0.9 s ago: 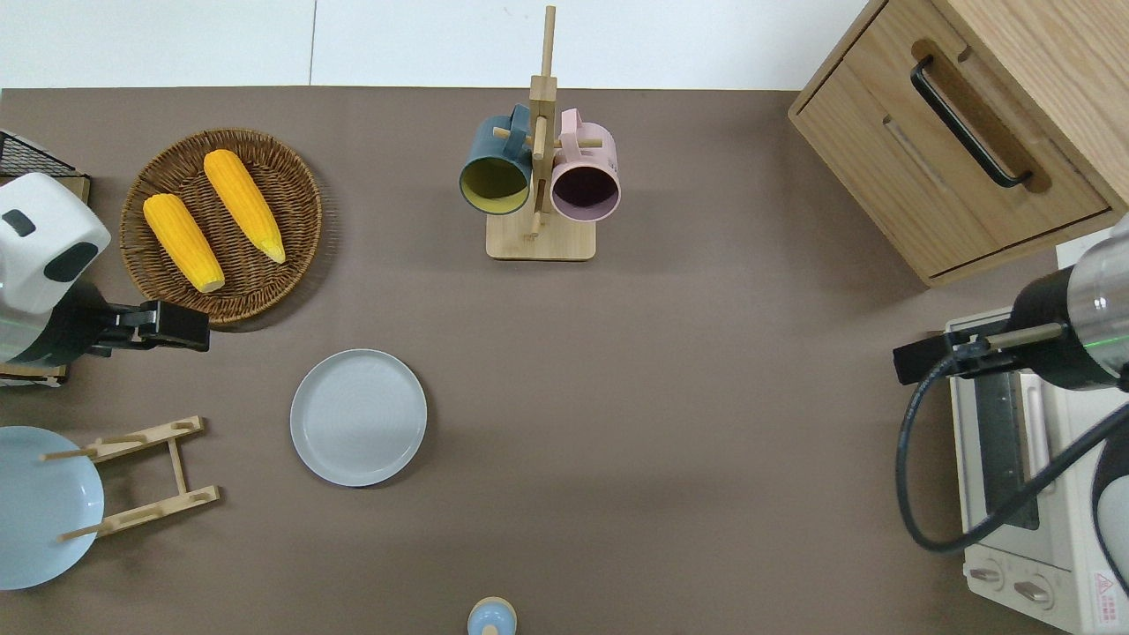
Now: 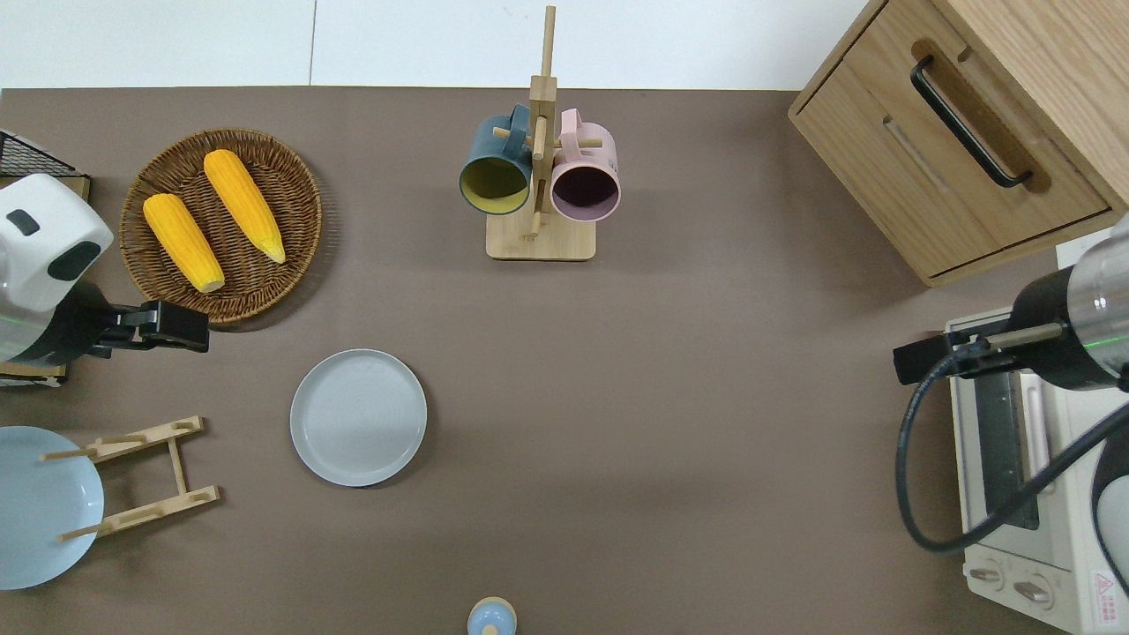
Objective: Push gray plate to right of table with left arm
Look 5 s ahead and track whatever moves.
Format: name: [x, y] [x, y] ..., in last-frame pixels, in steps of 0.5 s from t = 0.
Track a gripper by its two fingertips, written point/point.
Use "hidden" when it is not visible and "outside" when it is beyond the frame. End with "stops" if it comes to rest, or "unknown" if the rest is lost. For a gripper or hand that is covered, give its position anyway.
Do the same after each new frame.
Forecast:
gray plate: [358, 418] [358, 418] [358, 418] [358, 418] [358, 418] [358, 418] [359, 418] [360, 418] [360, 418] [363, 418] [408, 411]
robot's left gripper: [204, 343]/[113, 349] [202, 348]/[111, 355] [246, 356]/[169, 365] [286, 407]/[220, 416] [314, 435]/[252, 450] [331, 432]/[274, 449] [308, 435]/[301, 437] [306, 435]/[303, 436] [306, 435]/[304, 436] [310, 435]/[307, 435] [335, 428]/[332, 430]

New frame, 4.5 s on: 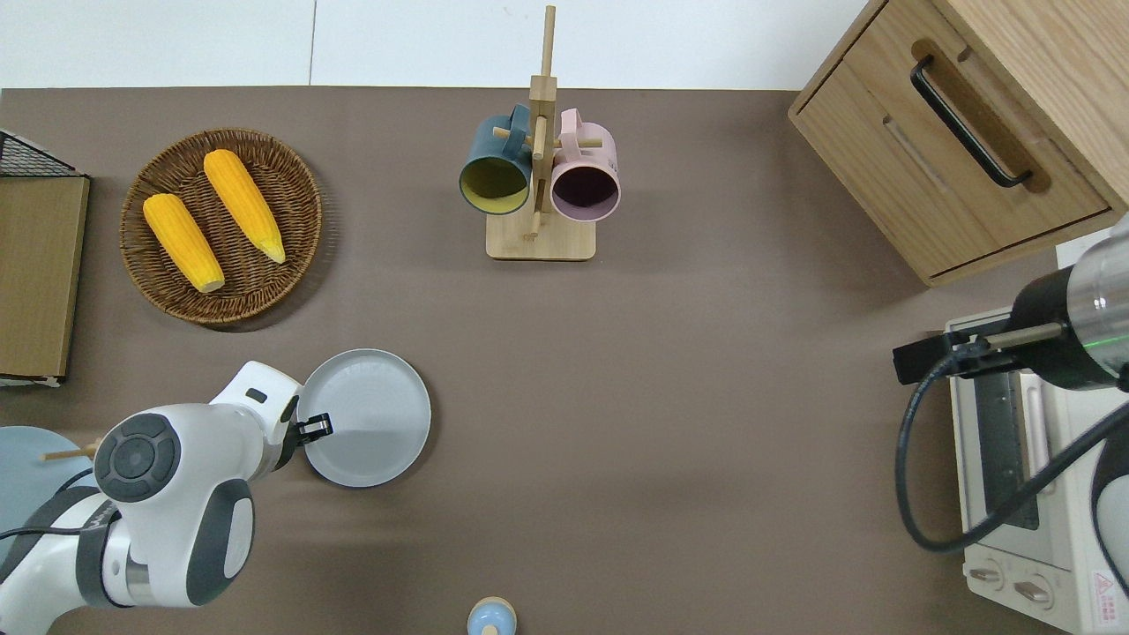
gray plate: [363, 418] [412, 410] [460, 402] [519, 398] [577, 404] [609, 405] [619, 406] stops
robot's left gripper: [310, 434]/[307, 435] [338, 428]/[335, 429] [400, 424]/[397, 425] [472, 430]/[470, 432] [538, 444]/[536, 445] [574, 447]/[572, 449] [580, 441]/[561, 458] [594, 426]/[547, 468] [565, 416]/[511, 457] [454, 391]/[381, 427] [311, 357]/[224, 381]

